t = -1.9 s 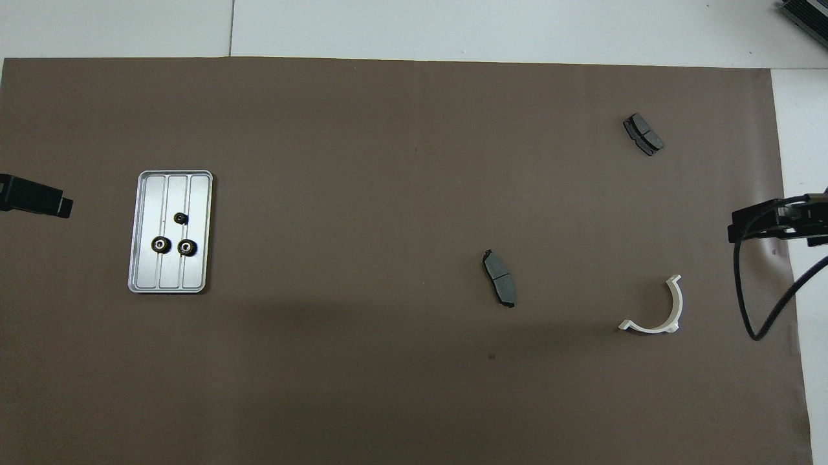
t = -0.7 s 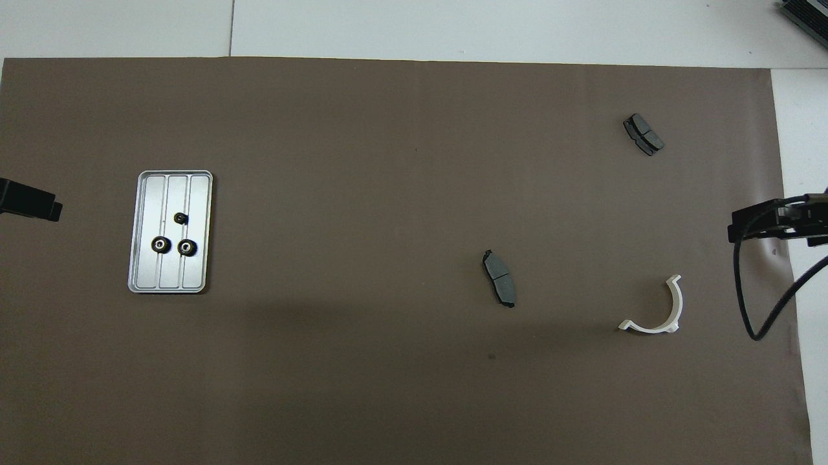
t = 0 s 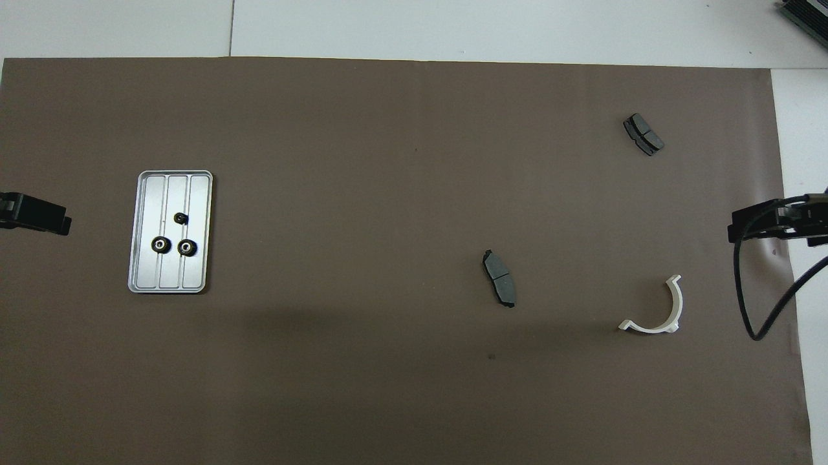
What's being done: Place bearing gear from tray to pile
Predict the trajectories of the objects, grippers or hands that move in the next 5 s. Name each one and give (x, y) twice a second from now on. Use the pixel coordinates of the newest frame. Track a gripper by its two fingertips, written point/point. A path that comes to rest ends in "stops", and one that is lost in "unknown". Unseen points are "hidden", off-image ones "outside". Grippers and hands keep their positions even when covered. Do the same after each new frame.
robot's left gripper: (57, 224)/outside (114, 235)/(48, 231) (150, 231)/(98, 228) (169, 227)/(127, 225) (181, 225)/(145, 224) (187, 226)/(154, 226) (195, 230)/(163, 230) (196, 234)/(168, 235) (196, 237)/(171, 237) (193, 236)/(176, 237) (185, 224)/(167, 225)

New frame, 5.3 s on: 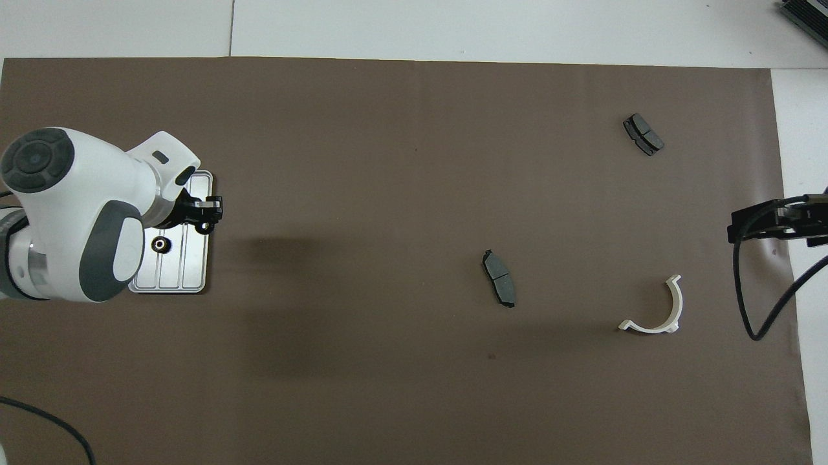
black bearing gear: (204, 226) (323, 254) hidden (415, 245) (415, 245) (415, 245) (415, 245) hidden hidden hidden hidden
robot's left gripper: (214, 213)/(196, 215) (329, 239)/(312, 245) (393, 237)/(376, 244) (416, 227)/(399, 233) (424, 214)/(382, 231) (312, 179)/(264, 192) (206, 186)/(160, 187) (188, 197)/(150, 198) (187, 212)/(158, 213) (187, 217)/(164, 218) (187, 217)/(170, 218)
robot's right gripper: (811, 236)/(736, 233) (811, 236)/(736, 233) (811, 237)/(737, 233) (811, 237)/(736, 234) (809, 235)/(735, 232) (725, 216)/(661, 215) (554, 206)/(500, 203) (458, 232)/(410, 229) (442, 242)/(398, 241) (437, 250)/(400, 251) (434, 249)/(400, 250)

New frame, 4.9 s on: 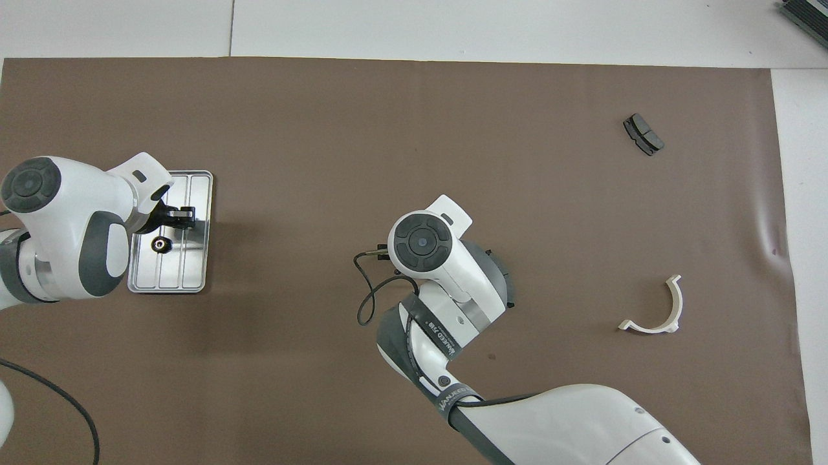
small black bearing gear: (181, 218) (181, 218) (193, 215) (222, 207) (299, 216) hidden hidden (386, 247) stops
robot's left gripper: (187, 217)/(168, 218) (184, 217)/(172, 218) (184, 212)/(172, 213) (229, 199)/(216, 202) (304, 209)/(292, 213) (381, 233)/(370, 237) (413, 229)/(372, 241) (331, 206)/(287, 214) (232, 201)/(187, 201) (170, 219)/(128, 218) (173, 232)/(135, 231)
robot's right gripper: (436, 250)/(401, 251) (434, 248)/(400, 250) (430, 247)/(404, 248) (425, 244)/(409, 245) (499, 207)/(480, 206) (611, 166)/(593, 165) (616, 172)/(600, 171) (620, 174)/(594, 171) (618, 169)/(569, 168) (510, 204)/(460, 201) (424, 248)/(377, 242)

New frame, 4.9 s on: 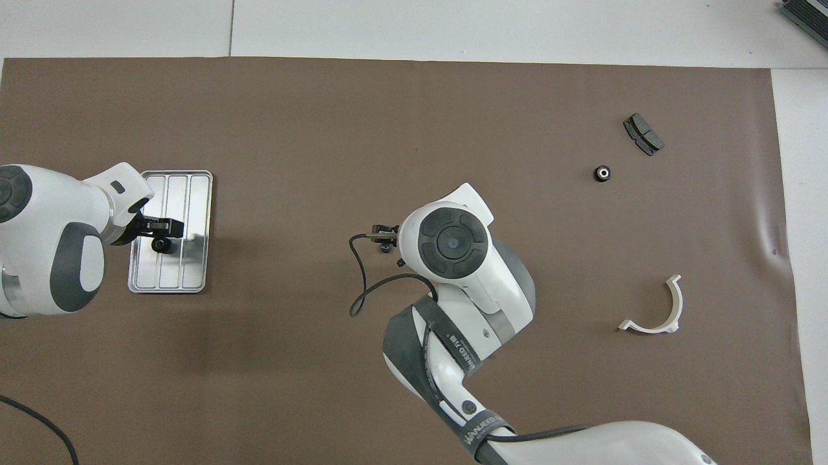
small black bearing gear: (386, 247) hidden hidden hidden hidden hidden hidden hidden (616, 233) (608, 227) (593, 221)
black bearing gear: (160, 244) (160, 244) (160, 244) (162, 244) (171, 239) (217, 217) (292, 222) (369, 239) hidden hidden hidden
robot's left gripper: (173, 228)/(133, 227) (170, 239)/(136, 239) (169, 240)/(140, 240) (165, 240)/(147, 241) (172, 230)/(154, 231) (223, 209)/(205, 212) (296, 209)/(278, 215) (374, 234)/(356, 241) (416, 216)/(399, 223) (425, 202)/(409, 209) (455, 210)/(417, 223)
robot's right gripper: (441, 239)/(393, 233) (415, 248)/(370, 244) (404, 240)/(376, 238) (404, 241)/(377, 239) (399, 242)/(380, 241) (396, 240)/(385, 239) (484, 196)/(471, 195) (610, 197)/(597, 198) (619, 229)/(608, 231) (615, 221)/(603, 223) (604, 217)/(593, 218)

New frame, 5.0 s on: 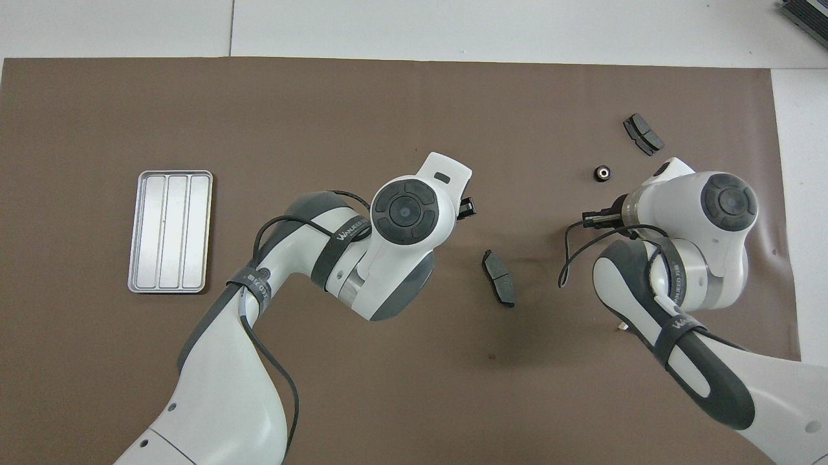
robot's left gripper: (455, 210)/(416, 223) (378, 171)/(332, 189) (239, 163)/(183, 172) (120, 165)/(55, 172) (96, 178)/(25, 185) (99, 205)/(27, 211) (103, 211)/(32, 218) (93, 204)/(21, 211) (92, 197)/(19, 204) (88, 175)/(12, 179) (91, 176)/(16, 180)
robot's right gripper: (603, 217)/(593, 218) (592, 209)/(581, 209) (603, 204)/(559, 206) (519, 208)/(472, 205) (444, 208)/(399, 205) (440, 216)/(396, 214) (441, 222)/(401, 221) (434, 223)/(403, 222) (426, 222)/(410, 221) (437, 214)/(421, 213) (561, 185)/(543, 185)

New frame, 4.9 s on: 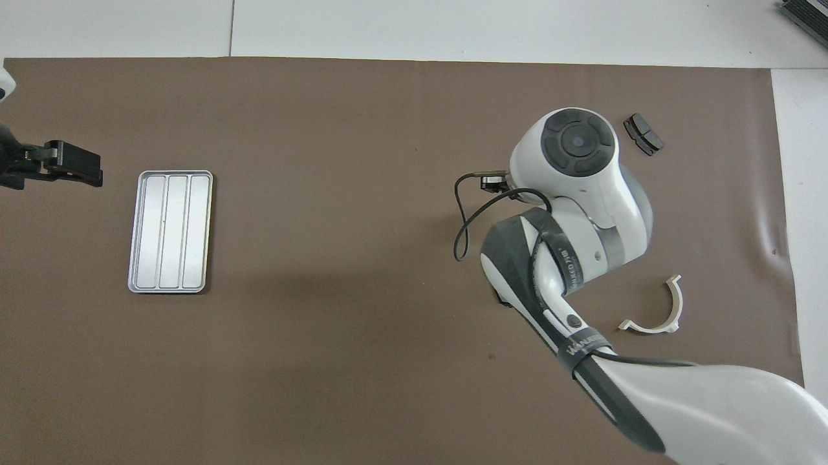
robot's left gripper: (90, 176)/(15, 179) (95, 178)/(21, 181) (104, 179)/(31, 182) (112, 178)/(39, 179) (104, 178)/(31, 180) stops
robot's right gripper: (523, 188)/(505, 187) (637, 196)/(619, 198) (659, 227)/(642, 230) (651, 231)/(634, 233) (666, 220)/(621, 223) (696, 192)/(643, 188) (759, 212)/(695, 205) (827, 225)/(753, 219) (820, 233)/(746, 228) (818, 235)/(744, 233) (809, 235)/(735, 234)

